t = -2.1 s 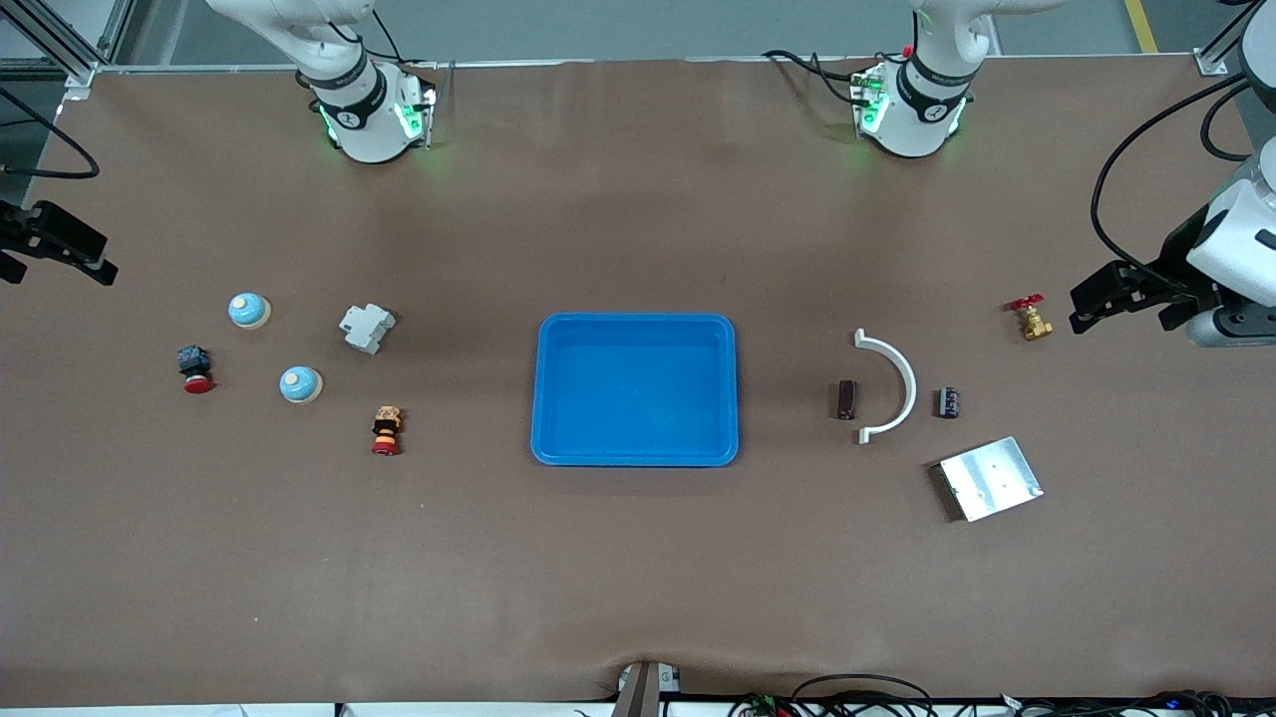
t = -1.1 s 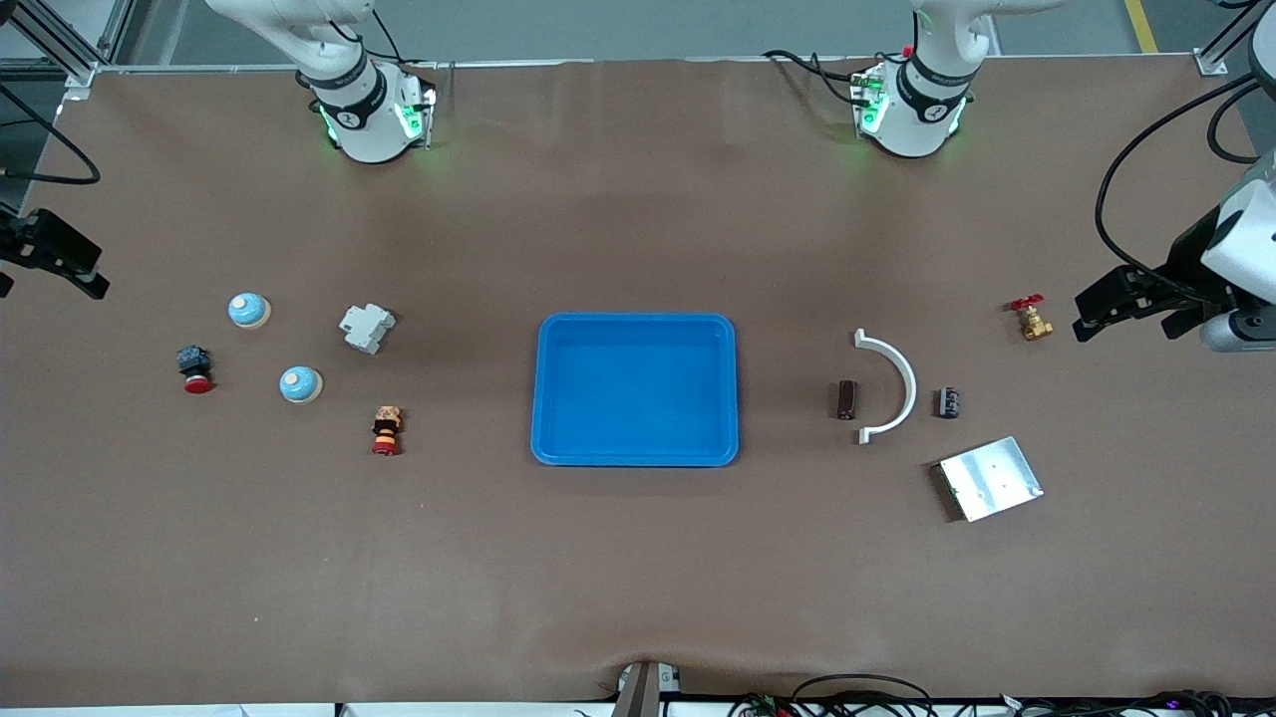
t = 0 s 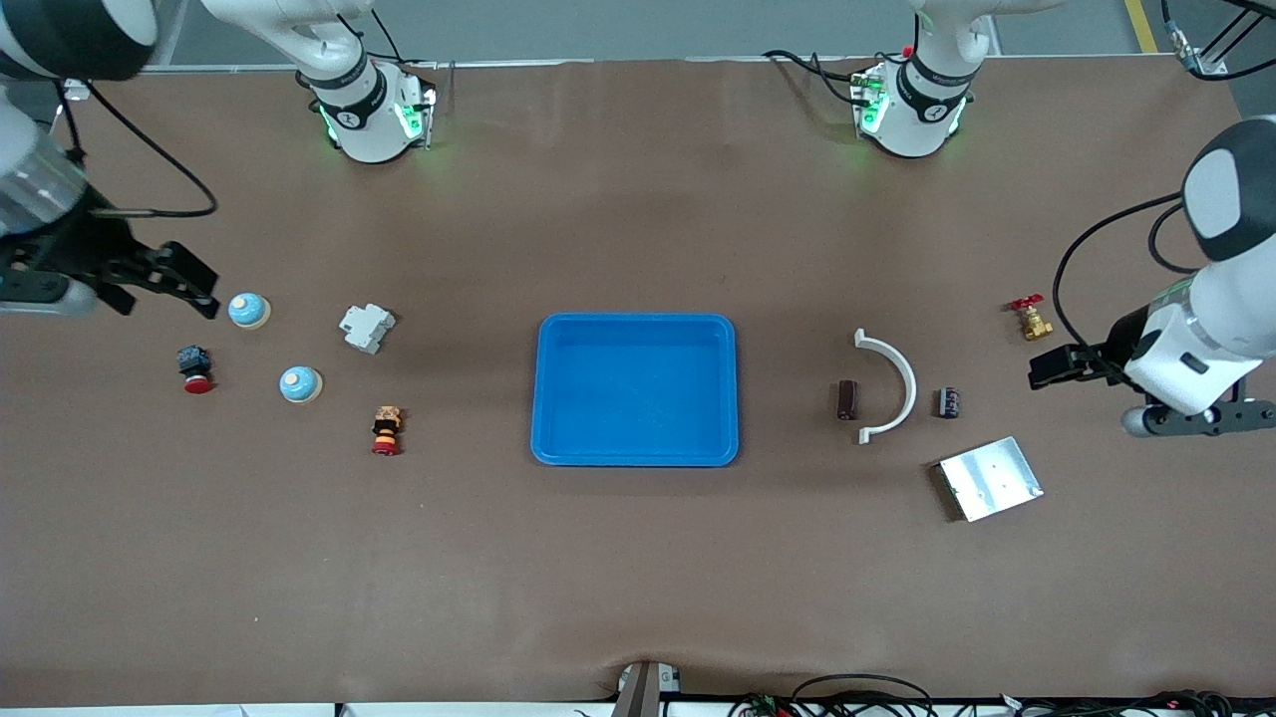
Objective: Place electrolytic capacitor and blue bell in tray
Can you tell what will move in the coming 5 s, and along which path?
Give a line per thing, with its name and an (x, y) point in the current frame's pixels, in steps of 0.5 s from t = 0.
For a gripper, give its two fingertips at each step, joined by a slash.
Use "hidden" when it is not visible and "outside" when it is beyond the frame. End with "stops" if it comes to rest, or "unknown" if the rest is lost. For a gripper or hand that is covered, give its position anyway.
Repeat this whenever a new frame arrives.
robot's left gripper: (1035, 383)/(1104, 379) (997, 409)/(1061, 405) (968, 416)/(1027, 412) (950, 414)/(1005, 412) (931, 403)/(984, 406) (928, 393)/(980, 397) (926, 396)/(977, 400) (926, 400)/(976, 403) (926, 401)/(977, 404) (926, 401)/(977, 404) (935, 404)/(965, 406)
robot's right gripper: (136, 309)/(213, 313) (202, 324)/(272, 326) (184, 336)/(251, 335) (184, 350)/(248, 348) (157, 357)/(223, 352) (164, 361)/(229, 356) (156, 369)/(223, 361) (139, 374)/(205, 368) (139, 377)/(205, 370) (132, 387)/(198, 378) (126, 391)/(191, 381)

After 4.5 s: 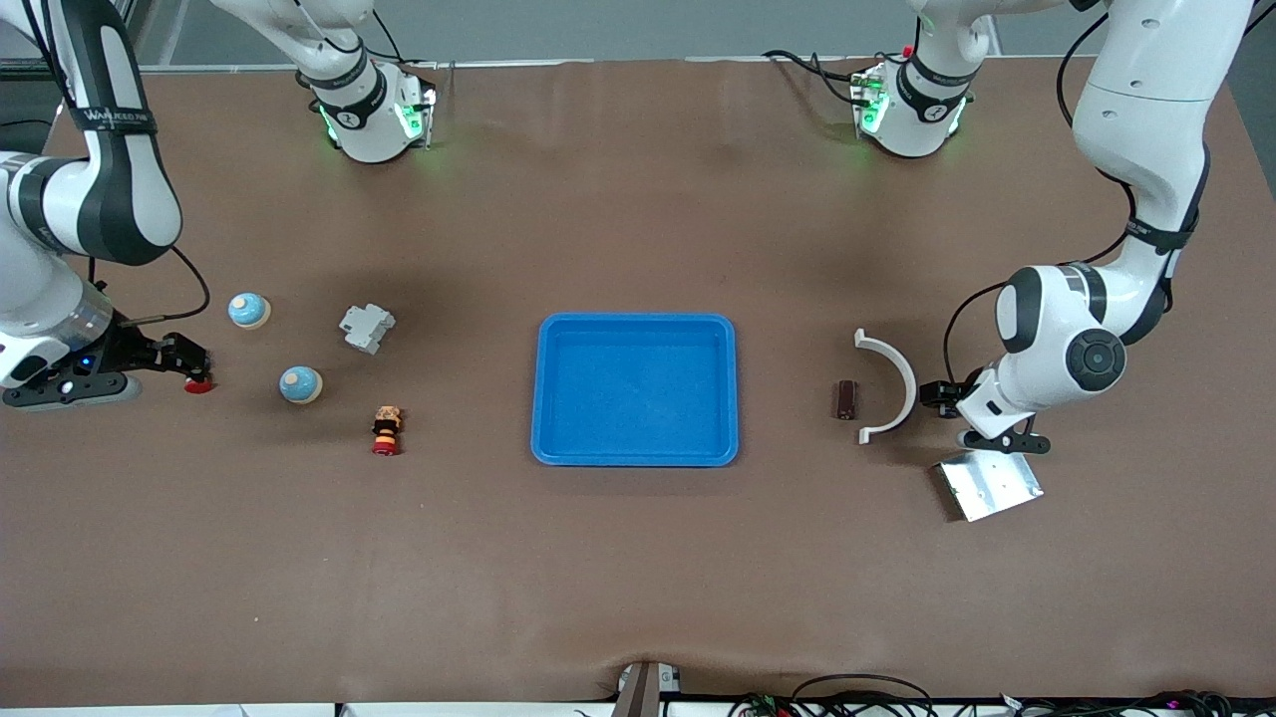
light blue bell: (249, 311) (249, 311) (249, 311) (249, 311) (249, 311) (249, 311) (249, 311) (249, 311) (255, 307) (269, 300) (282, 293)
black electrolytic capacitor: (947, 402) (947, 402) (947, 402) (927, 399) (906, 396) (858, 384) (776, 367) (718, 364) (696, 364) hidden hidden
robot's left gripper: (926, 401)/(977, 404) (934, 404)/(966, 406) (944, 411)/(962, 412) (965, 415)/(985, 415) (925, 409)/(946, 406) (852, 392)/(873, 387) (771, 373)/(791, 367) (721, 371)/(740, 365) (681, 370)/(699, 363) stops
robot's right gripper: (132, 387)/(199, 378) (126, 391)/(190, 381) (143, 376)/(201, 363) (176, 328)/(230, 315) (170, 308)/(224, 295) (197, 308)/(247, 297) (207, 310)/(256, 299) (213, 313)/(262, 302) (221, 314)/(262, 305) (229, 313)/(261, 305) (236, 304)/(271, 298)

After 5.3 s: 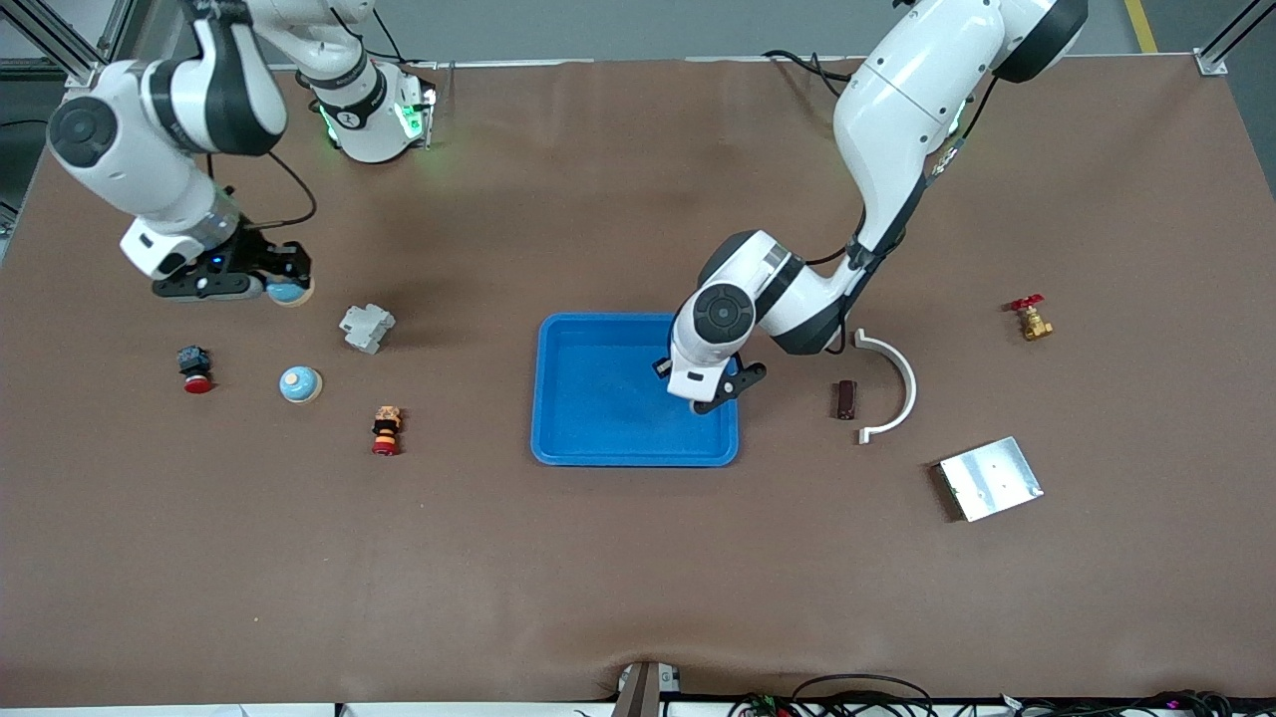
light blue bell: (289, 289) (366, 277) (456, 281) (532, 317) (572, 345) (585, 351) (597, 358) stops
robot's left gripper: (676, 363)/(691, 353) (696, 354)/(711, 345) (696, 357)/(713, 346) (680, 369)/(724, 342) (752, 361)/(807, 342) (868, 365)/(931, 360) (860, 386)/(919, 387) (842, 379)/(897, 381) (832, 373)/(883, 375) (821, 389)/(871, 392) (818, 396)/(866, 398)
robot's right gripper: (268, 286)/(304, 284) (339, 269)/(377, 273) (440, 270)/(477, 277) (520, 311)/(556, 321) (560, 337)/(593, 347) (579, 348)/(611, 359) (586, 356)/(617, 366) (590, 357)/(621, 367) (580, 352)/(627, 369) (525, 376)/(578, 388) (399, 400)/(456, 399)

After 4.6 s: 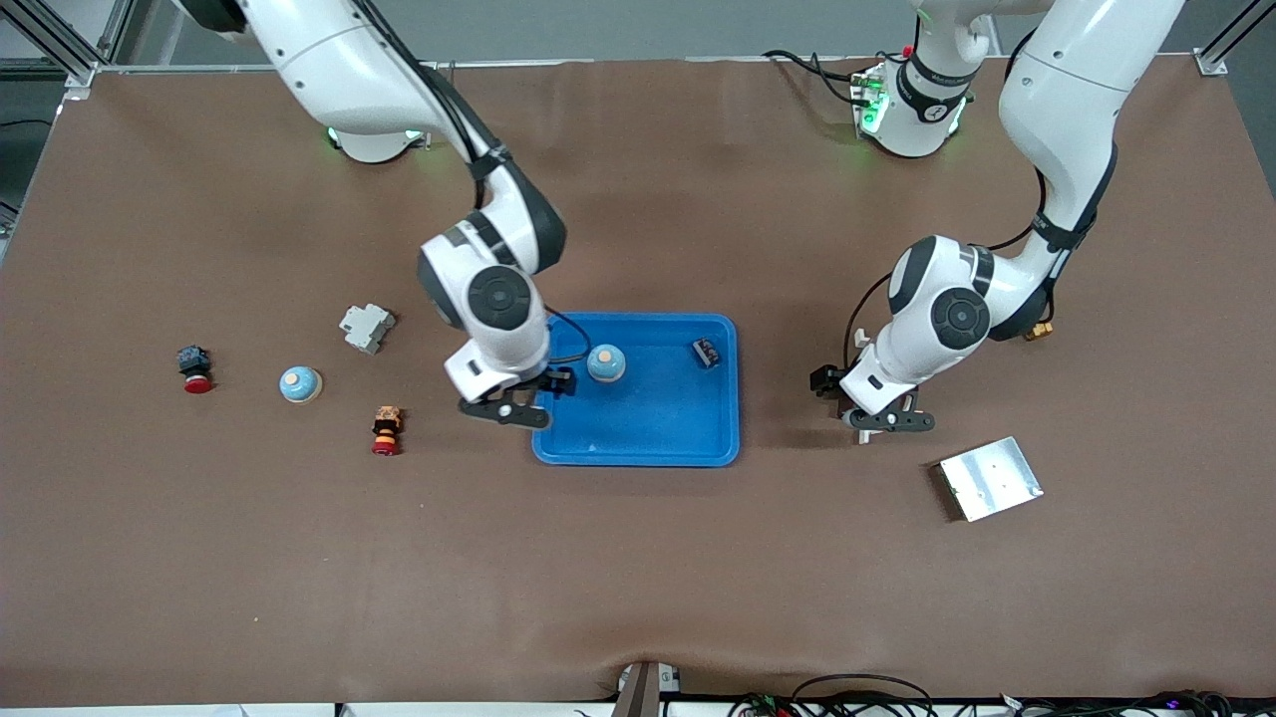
light blue bell: (299, 384) hidden hidden (300, 384) (302, 384) (303, 384) (303, 384) (303, 384) (305, 384) (311, 384) (338, 380)
dark brown electrolytic capacitor: (845, 400) (845, 400) (845, 400) (843, 402) (830, 409) (797, 415) (733, 413) (699, 412) (690, 409) stops
robot's left gripper: (819, 392)/(869, 394) (819, 397)/(866, 399) (830, 401)/(850, 402) (833, 404)/(850, 404) (826, 425)/(844, 423) (792, 428)/(810, 422) (734, 425)/(750, 416) (698, 420)/(713, 411) (687, 410)/(702, 400) stops
robot's right gripper: (499, 384)/(553, 393) (367, 402)/(424, 398) (304, 400)/(360, 390) (262, 394)/(316, 380) (263, 389)/(315, 375) (270, 390)/(321, 375) (271, 391)/(322, 377) (269, 391)/(318, 377) (279, 391)/(313, 380) (292, 387)/(325, 377) (313, 384)/(348, 376)

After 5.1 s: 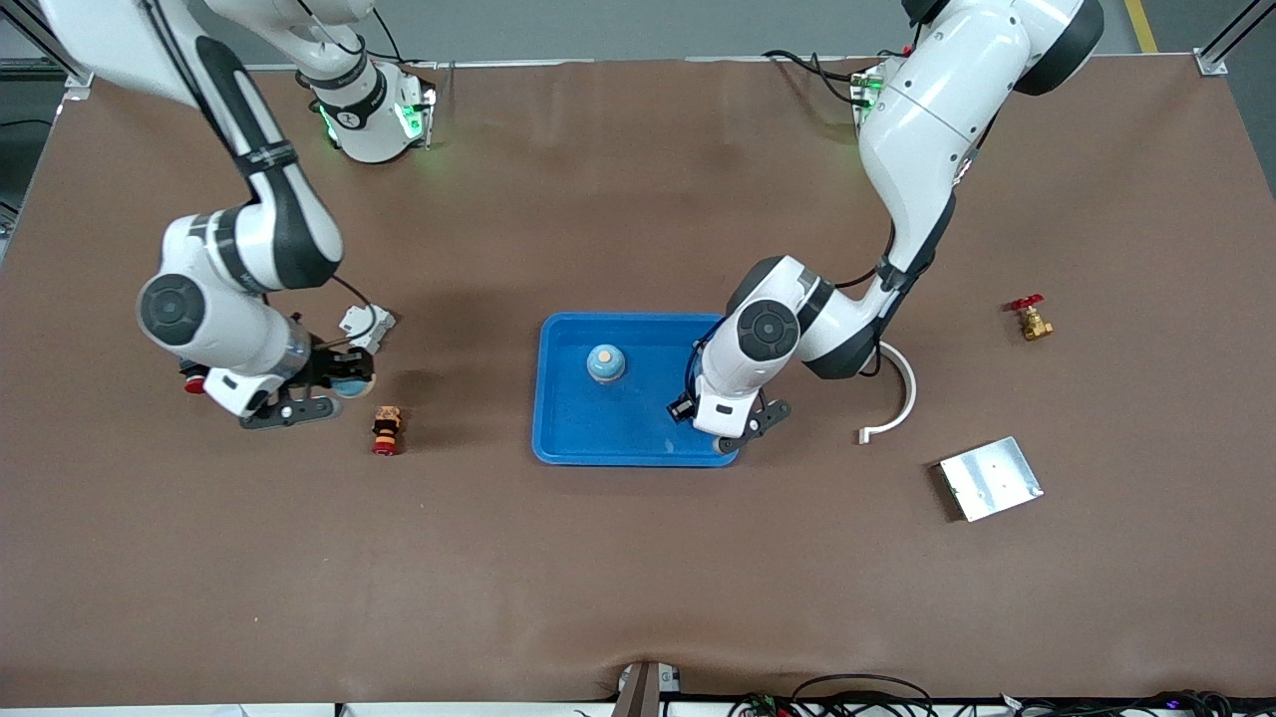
light blue bell: (353, 378) (451, 370) (553, 369) (582, 385) (592, 397) (597, 406) stops
robot's left gripper: (681, 415)/(704, 400) (672, 436)/(716, 409) (729, 433)/(777, 398) (835, 417)/(881, 373) (913, 362)/(983, 337) (1022, 363)/(1110, 369) (1048, 363)/(1135, 371) (1048, 363)/(1135, 371) (1090, 376)/(1174, 380) (1067, 374)/(1152, 381) (1055, 373)/(1139, 381)
robot's right gripper: (332, 382)/(368, 375) (430, 367)/(468, 368) (532, 359)/(568, 365) (564, 374)/(599, 382) (577, 391)/(611, 398) (593, 400)/(627, 408) (589, 406)/(622, 414) (585, 409)/(618, 417) (568, 411)/(618, 424) (517, 430)/(571, 439) (373, 473)/(435, 468)

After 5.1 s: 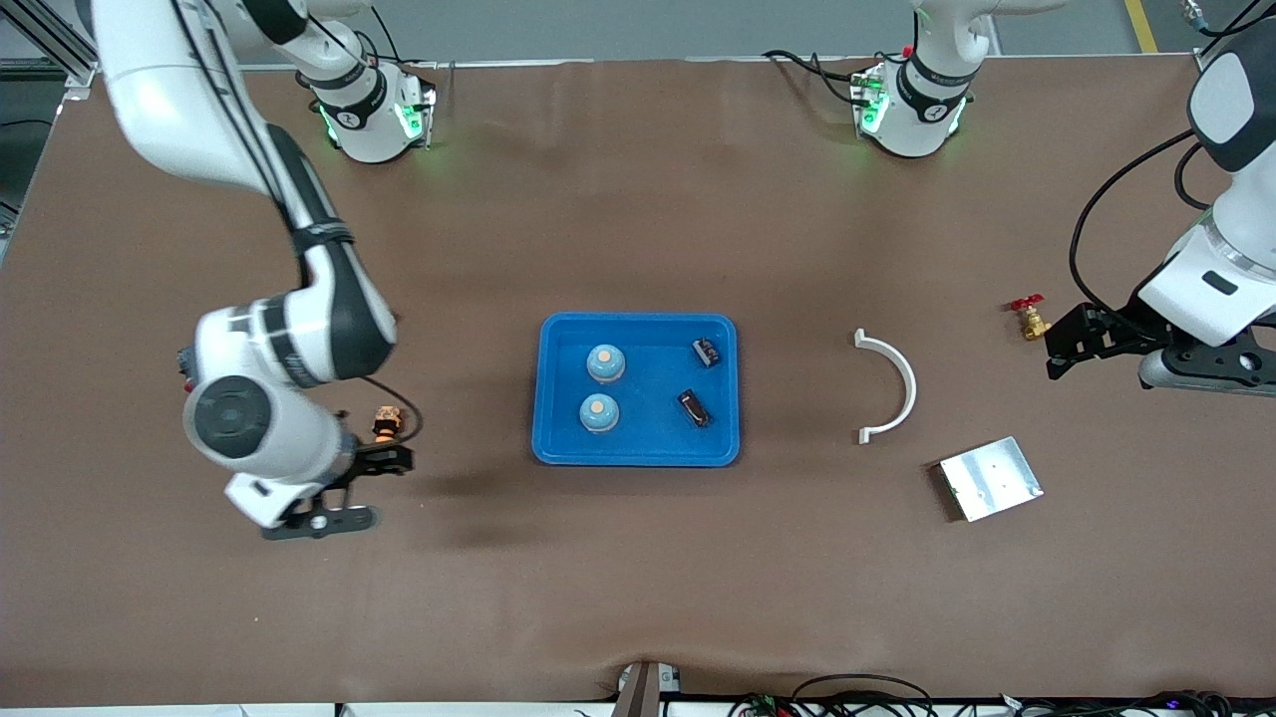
robot's left gripper: (1054, 374)/(1138, 382) (1078, 363)/(1166, 370) (1068, 318)/(1153, 325) (1075, 315)/(1161, 321) (1063, 312)/(1145, 315) stops
robot's right gripper: (336, 476)/(399, 469) (244, 477)/(313, 464) (211, 447)/(287, 434) (161, 413)/(240, 406) (103, 377)/(181, 379) (73, 320)/(154, 322) (64, 296)/(144, 303) (58, 293)/(139, 299) (63, 297)/(144, 303) (84, 301)/(163, 306) (50, 275)/(134, 282)

